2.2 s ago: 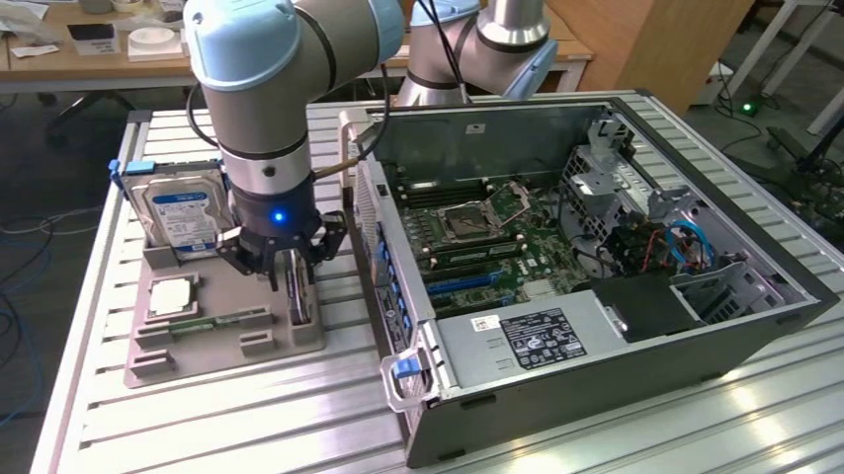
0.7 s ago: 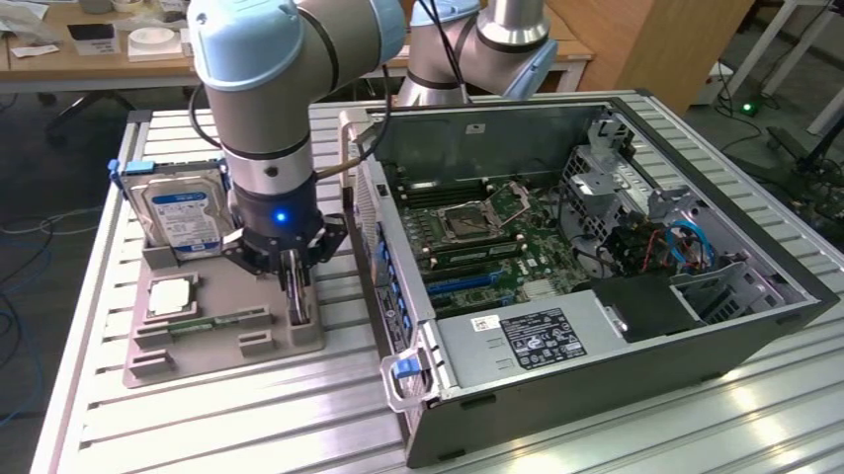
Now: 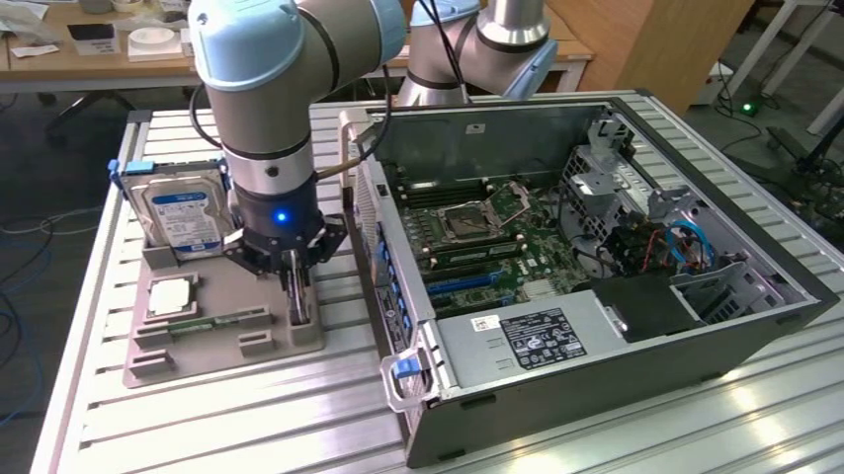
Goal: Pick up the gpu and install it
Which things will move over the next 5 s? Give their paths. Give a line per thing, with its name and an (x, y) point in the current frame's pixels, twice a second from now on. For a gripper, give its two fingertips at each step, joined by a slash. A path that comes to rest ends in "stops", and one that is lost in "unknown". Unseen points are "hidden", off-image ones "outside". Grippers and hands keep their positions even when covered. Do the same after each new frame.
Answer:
graphics card: (294, 273) (294, 273) (294, 273) (294, 273) (294, 273) (294, 273) (293, 267) (292, 259) (290, 250) (288, 242) (287, 233)
gripper: (306, 282)/(284, 285) (303, 282)/(287, 285) (303, 282)/(287, 285) (303, 282)/(287, 285) (303, 282)/(287, 285) (303, 282)/(287, 285) (302, 277)/(286, 280) (301, 268)/(285, 271) (299, 259)/(283, 261) (298, 250)/(281, 253) (297, 242)/(280, 245)

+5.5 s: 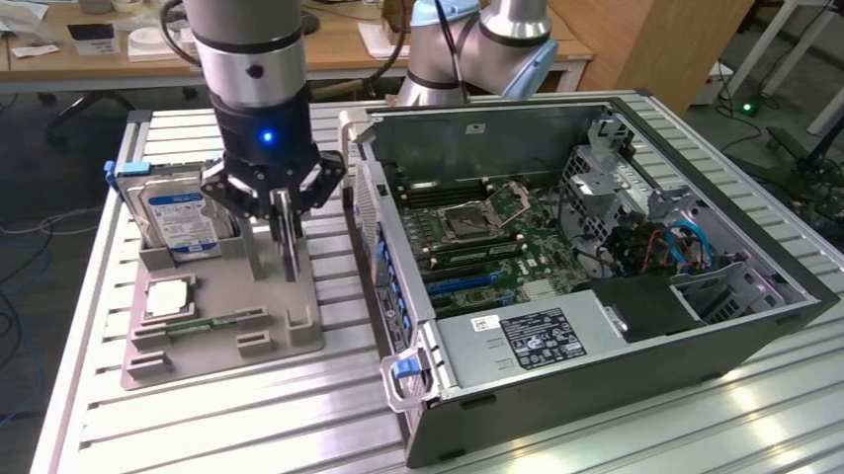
graphics card: (285, 225) (283, 215) (281, 205) (280, 194) (277, 179) (274, 165) (272, 150) (271, 144) (273, 141) (281, 141) (293, 140)
gripper: (295, 233)/(278, 236) (294, 224)/(276, 226) (293, 213)/(274, 216) (291, 202)/(272, 204) (289, 189)/(269, 192) (287, 175)/(267, 177) (285, 159)/(264, 162) (284, 152)/(262, 154) (284, 152)/(263, 154) (293, 151)/(272, 153) (305, 150)/(284, 152)

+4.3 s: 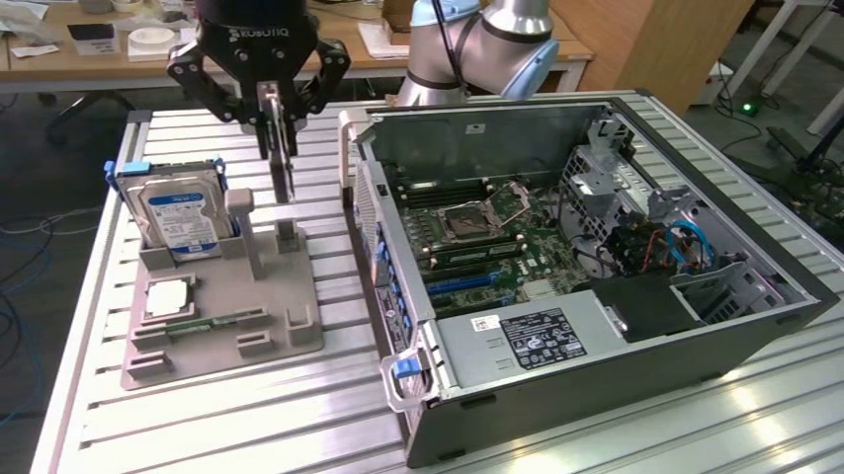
graphics card: (276, 141) (288, 140) (301, 139) (315, 138) (328, 137) (341, 136) (353, 136) (370, 134) (386, 132) (400, 130) (408, 129)
gripper: (289, 151)/(268, 154) (300, 151)/(279, 153) (312, 149)/(292, 152) (325, 148)/(305, 150) (337, 147)/(317, 149) (348, 146)/(329, 148) (361, 145)/(341, 147) (376, 144)/(357, 146) (391, 143)/(373, 145) (402, 142)/(384, 144) (411, 141)/(393, 143)

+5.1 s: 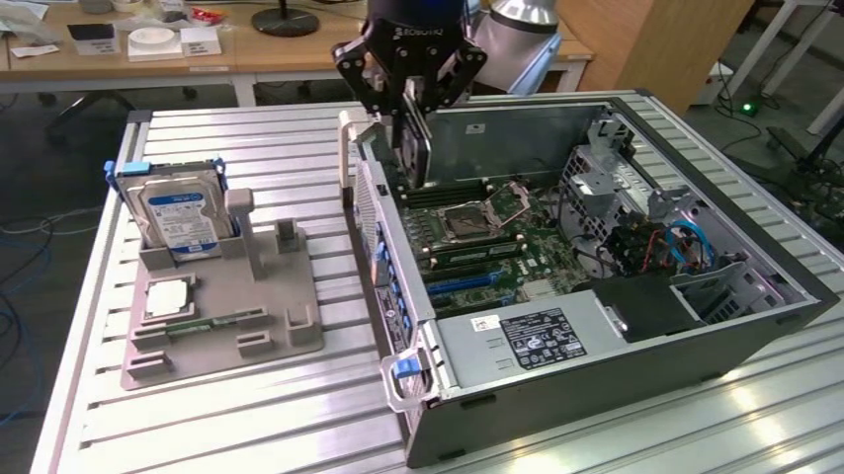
graphics card: (410, 129) (435, 127) (457, 125) (477, 124) (496, 123) (516, 122) (532, 121) (546, 121) stops
gripper: (412, 141)/(394, 143) (435, 139)/(417, 141) (457, 138)/(440, 139) (476, 136)/(460, 138) (494, 135)/(478, 137) (513, 134)/(497, 136) (531, 134)/(516, 135) (546, 133)/(531, 135) stops

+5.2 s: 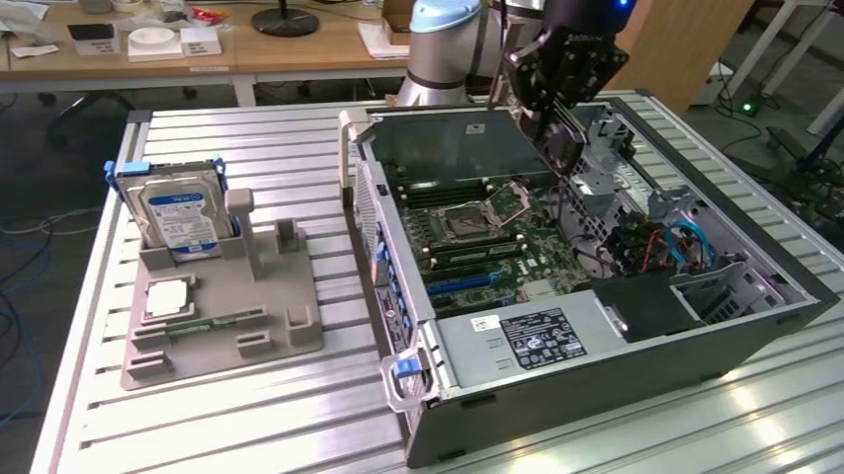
graphics card: (550, 121) (546, 121) (543, 121) (540, 121) (537, 121) (534, 121) (531, 122) (528, 122) stops

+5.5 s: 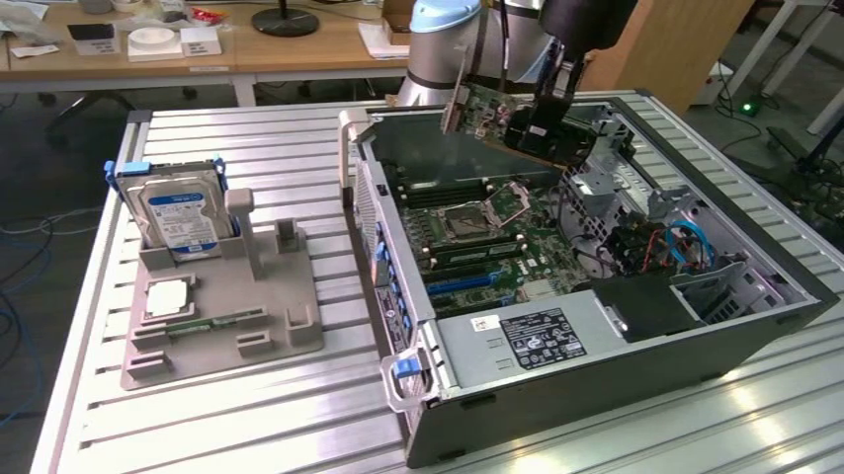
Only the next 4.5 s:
graphics card: (521, 128) (519, 133) (516, 140) (513, 146) (511, 154) (510, 161) (509, 167) (508, 172) (505, 176) (502, 180)
gripper: (531, 139)/(529, 148) (528, 143)/(528, 153) (525, 150)/(526, 159) (522, 156)/(525, 166) (520, 163)/(523, 173) (517, 169)/(522, 180) (515, 175)/(520, 186) (514, 179)/(520, 189) (512, 182)/(519, 192) (508, 191)/(514, 201)

